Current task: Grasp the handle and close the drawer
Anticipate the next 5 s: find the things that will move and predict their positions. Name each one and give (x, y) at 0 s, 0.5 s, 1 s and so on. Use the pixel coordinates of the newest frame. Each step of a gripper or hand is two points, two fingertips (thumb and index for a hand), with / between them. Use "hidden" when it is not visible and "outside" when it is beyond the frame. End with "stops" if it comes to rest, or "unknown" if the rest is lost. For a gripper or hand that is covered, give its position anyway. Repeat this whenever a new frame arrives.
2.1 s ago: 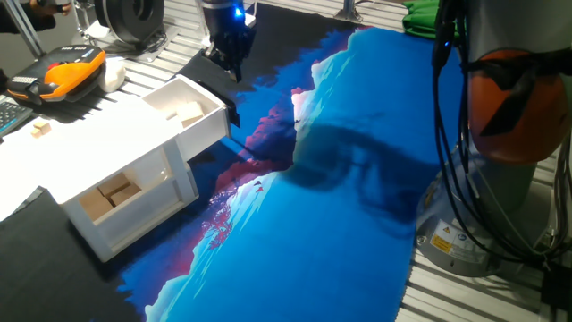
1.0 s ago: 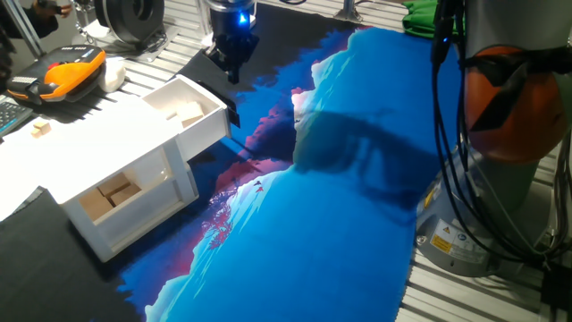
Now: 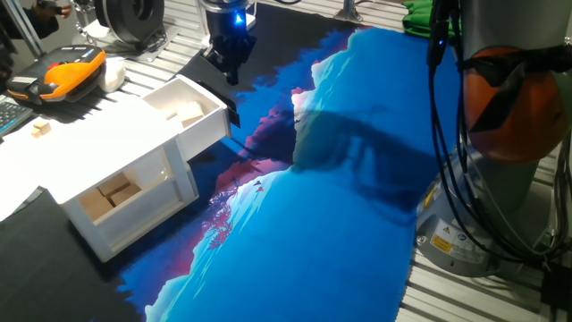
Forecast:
gripper: (232, 82)/(232, 81) (228, 83)/(231, 81) (223, 84)/(233, 79) (224, 83)/(228, 81) (224, 83)/(227, 81) (221, 81)/(225, 79) (218, 79)/(221, 77) (215, 79)/(219, 78) (214, 79)/(217, 78) (209, 79)/(213, 77) (207, 78)/(210, 76)

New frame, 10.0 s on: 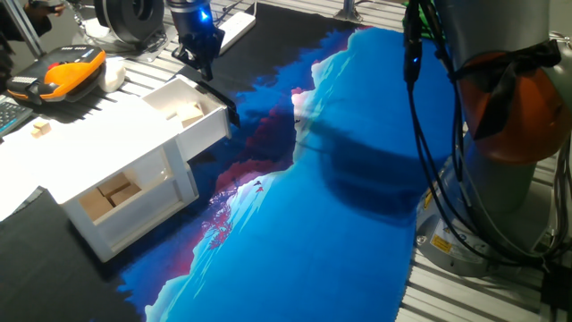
human hand: (58, 5)/(61, 10) (71, 1)/(76, 4) (79, 9)/(88, 3) stops

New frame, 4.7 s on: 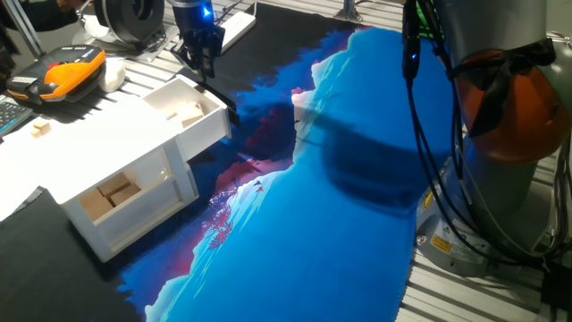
gripper: (203, 79)/(208, 76) (199, 80)/(208, 75) (201, 78)/(204, 76) (201, 78)/(204, 76) (208, 81)/(211, 79) (208, 84)/(216, 79) (208, 87)/(217, 81) (208, 88)/(218, 83) stops

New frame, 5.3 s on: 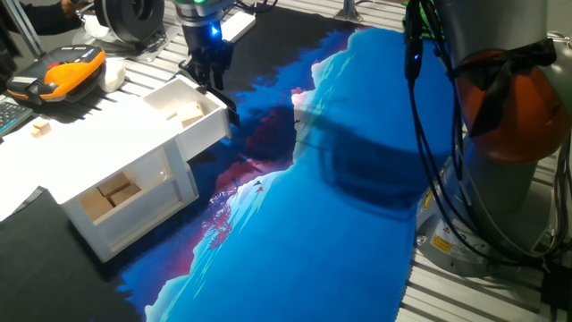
white drawer with black handle: (183, 118) (182, 118) (182, 118) (180, 119) (177, 119) (173, 120) (168, 122) (161, 126) (159, 129) (158, 130) (155, 135)
gripper: (209, 93)/(218, 88) (212, 92)/(214, 90) (212, 91)/(214, 90) (210, 91)/(212, 90) (208, 90)/(210, 89) (204, 91)/(206, 90) (199, 92)/(201, 91) (193, 96)/(195, 94) (190, 101)/(192, 99) (188, 101)/(190, 99) (186, 105)/(188, 103)

